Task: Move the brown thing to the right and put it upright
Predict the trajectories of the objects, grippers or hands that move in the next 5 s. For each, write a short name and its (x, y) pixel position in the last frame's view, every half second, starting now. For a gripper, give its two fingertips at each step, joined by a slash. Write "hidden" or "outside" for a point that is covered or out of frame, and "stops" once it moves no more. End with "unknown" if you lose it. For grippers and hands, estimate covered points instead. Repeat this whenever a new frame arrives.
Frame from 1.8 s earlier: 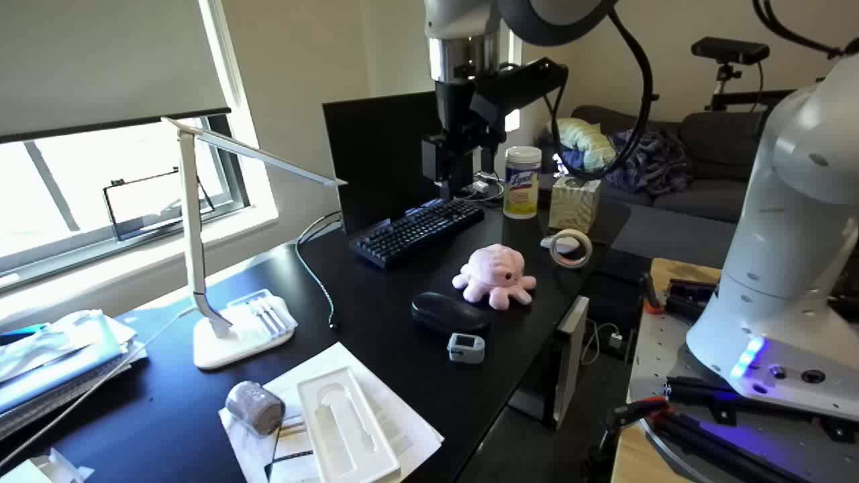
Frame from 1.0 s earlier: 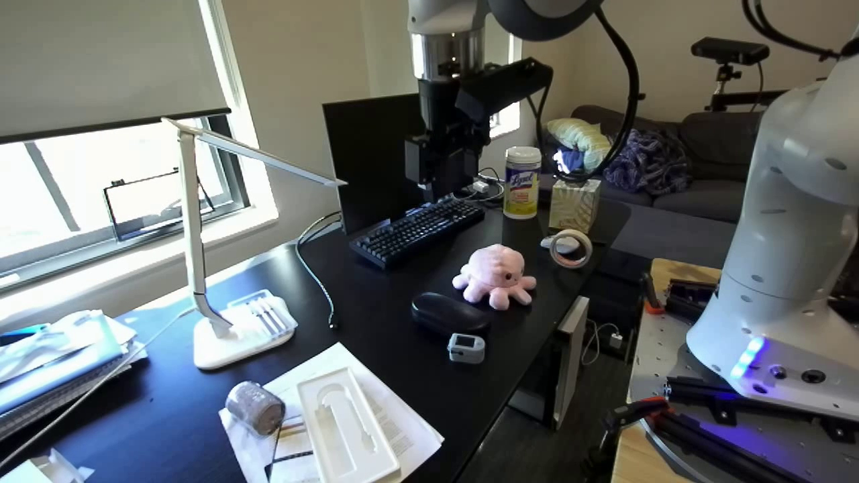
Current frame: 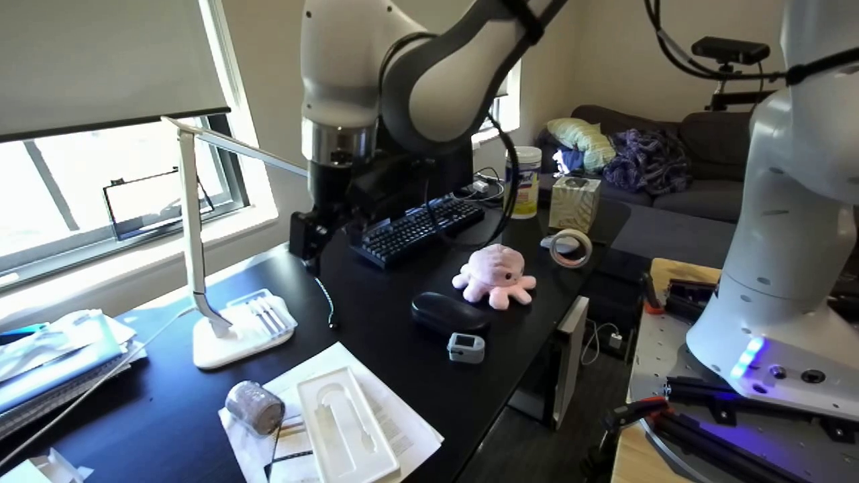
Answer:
brown cylinder: (255, 407) (255, 407) (255, 407) (255, 407) (258, 411) (236, 367) (240, 325) (274, 327) (316, 284) (350, 277) hidden
gripper: (353, 248)/(313, 273) (278, 329)/(233, 367) (264, 367)/(218, 414) (259, 378)/(211, 422) (258, 392)/(232, 414) (237, 352)/(213, 367) (250, 304)/(223, 311) (289, 306)/(263, 311) (320, 264)/(297, 269) (361, 261)/(342, 264) (357, 268)/(337, 272)

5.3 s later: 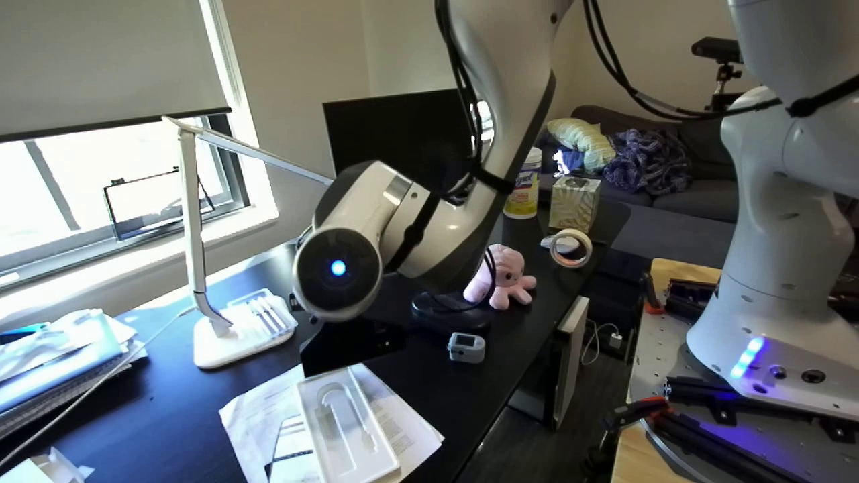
gripper: (344, 294)/(324, 298) (332, 290)/(312, 293) (326, 299)/(305, 302) (334, 309)/(314, 313) (332, 312)/(312, 317) (343, 327)/(306, 339) (350, 328)/(299, 344) (352, 307)/(293, 326) (409, 251)/(355, 263) (431, 193)/(387, 203) (455, 175)/(412, 183)

